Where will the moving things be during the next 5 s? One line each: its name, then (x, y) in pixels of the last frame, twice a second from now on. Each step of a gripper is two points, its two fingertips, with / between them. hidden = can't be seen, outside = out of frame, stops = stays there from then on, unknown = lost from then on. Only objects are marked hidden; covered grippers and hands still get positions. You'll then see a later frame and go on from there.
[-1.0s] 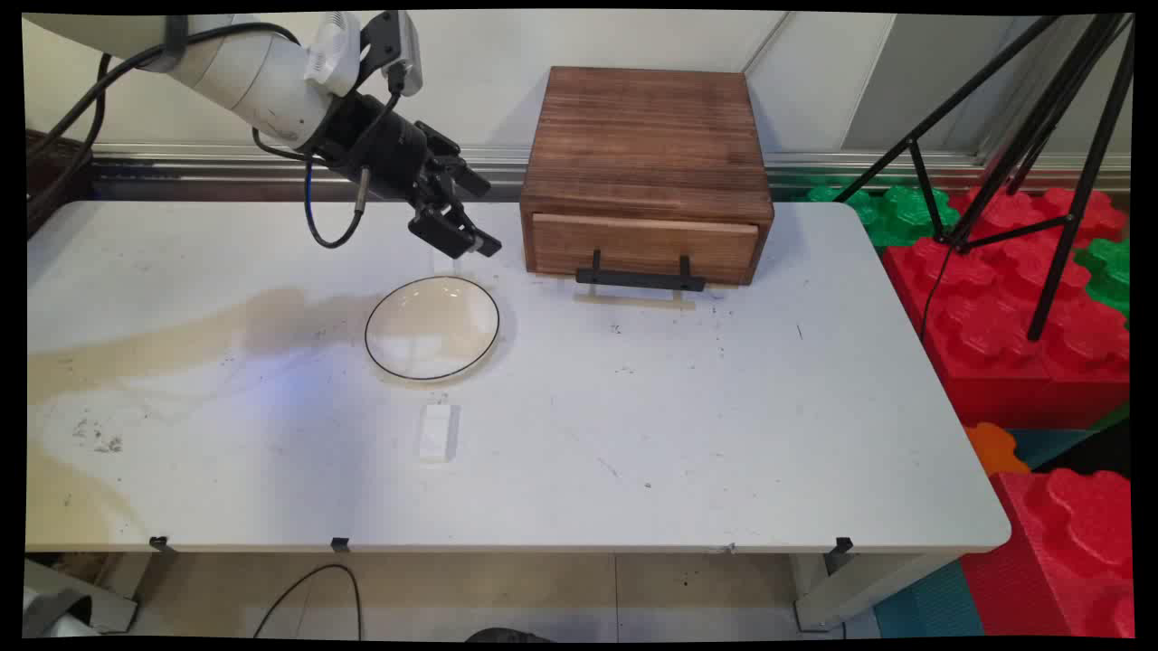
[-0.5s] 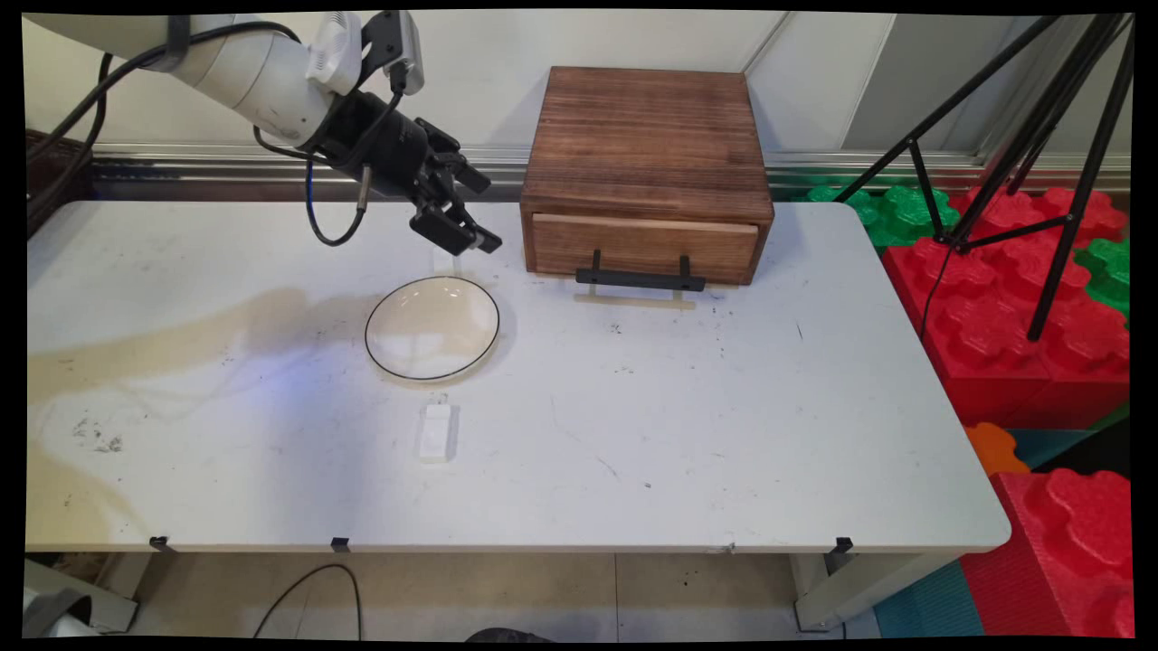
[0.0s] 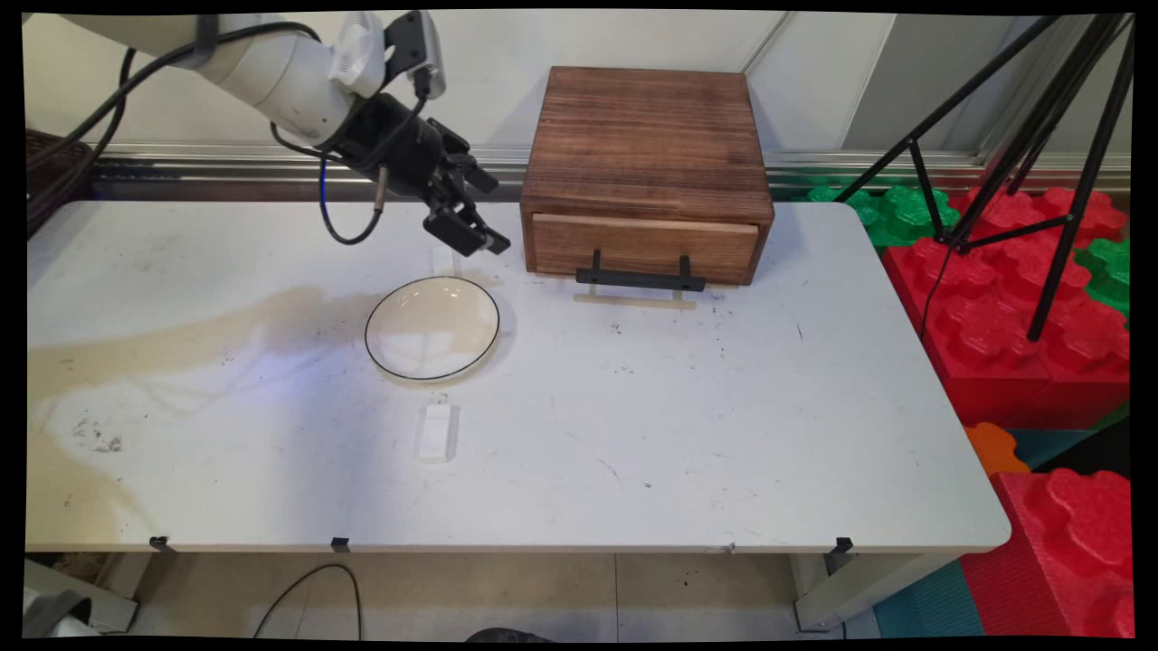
robot gripper: (505, 248)/(496, 184) (532, 257)/(521, 193) (568, 266)/(554, 203) (594, 278)/(581, 213) (614, 291)/(600, 225) (632, 303)/(618, 237) (649, 316)/(634, 250) (656, 328)/(642, 263) (657, 336)/(641, 271) (654, 344)/(639, 279) (649, 359)/(635, 293)

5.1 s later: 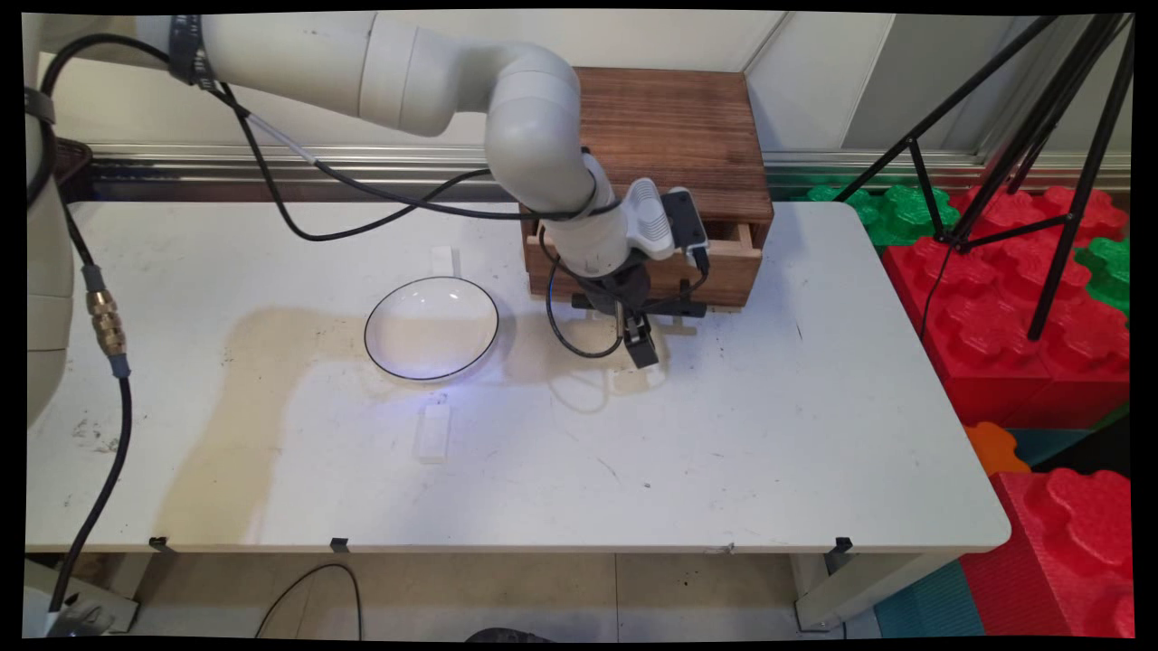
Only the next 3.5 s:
wooden drawer with black handle: (644, 212) (644, 228) (644, 243) (644, 258) (644, 272) (644, 287) (644, 304) (644, 316)
robot gripper: (648, 363)/(633, 297) (638, 386)/(627, 318) (632, 410)/(622, 340) (629, 432)/(620, 359) (627, 453)/(618, 377) (625, 479)/(616, 399) (620, 506)/(613, 422) (615, 530)/(608, 439)

